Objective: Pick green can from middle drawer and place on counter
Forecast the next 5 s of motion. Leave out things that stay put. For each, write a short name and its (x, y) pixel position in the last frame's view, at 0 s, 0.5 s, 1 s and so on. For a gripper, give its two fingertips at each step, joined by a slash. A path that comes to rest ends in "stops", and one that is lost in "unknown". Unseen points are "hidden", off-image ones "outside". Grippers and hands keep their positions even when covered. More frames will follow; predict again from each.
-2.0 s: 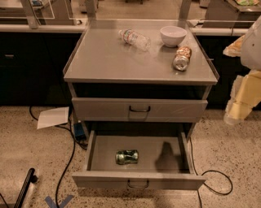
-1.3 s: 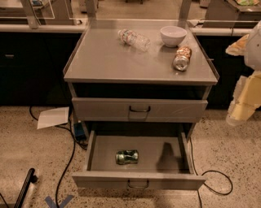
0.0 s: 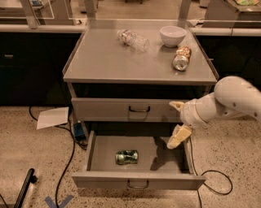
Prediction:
robot gripper with yellow fingers: (170, 104)/(170, 147) (169, 112)/(169, 154) (168, 113)/(167, 155) (163, 125)/(157, 166) (155, 136)/(147, 173) (145, 133)/(139, 168) (135, 131)/(132, 163) (135, 131)/(131, 163) (135, 134)/(128, 166) (132, 135)/(125, 168) (131, 137)/(123, 167)

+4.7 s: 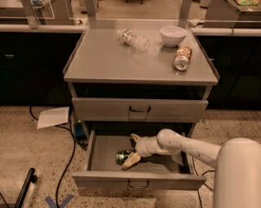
green can: (127, 157) (127, 157) (127, 156) (127, 155) (127, 155) (128, 154) (134, 149) (140, 144) (141, 139) (140, 131) (139, 124)
robot gripper with yellow fingers: (131, 135)/(124, 168) (130, 138)/(123, 167) (126, 145)/(123, 160) (126, 146)/(123, 159) (125, 147)/(123, 159) (126, 147)/(123, 159) (133, 141)/(129, 154) (140, 136)/(135, 151) (141, 131)/(136, 146) (140, 123)/(135, 139) (139, 115)/(134, 132)

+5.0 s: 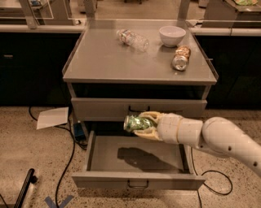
green can: (139, 124) (137, 112) (128, 95) (117, 76) (105, 56) (95, 53) (95, 53) (97, 52) (102, 50) (107, 52) (112, 55)
robot gripper with yellow fingers: (139, 115)/(134, 132) (136, 102)/(131, 120) (127, 84)/(123, 103) (114, 64)/(112, 84) (102, 44)/(102, 65) (91, 41)/(92, 61) (90, 41)/(92, 61) (93, 40)/(95, 60) (99, 38)/(100, 58) (105, 41)/(105, 60) (110, 43)/(109, 62)

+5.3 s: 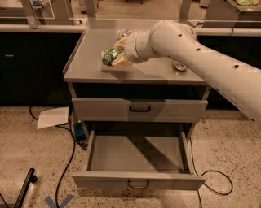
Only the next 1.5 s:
green can: (116, 56) (115, 56) (118, 59) (121, 63)
robot gripper with yellow fingers: (114, 45)/(112, 64) (114, 45)/(112, 63) (118, 35)/(113, 70) (122, 26)/(115, 78)

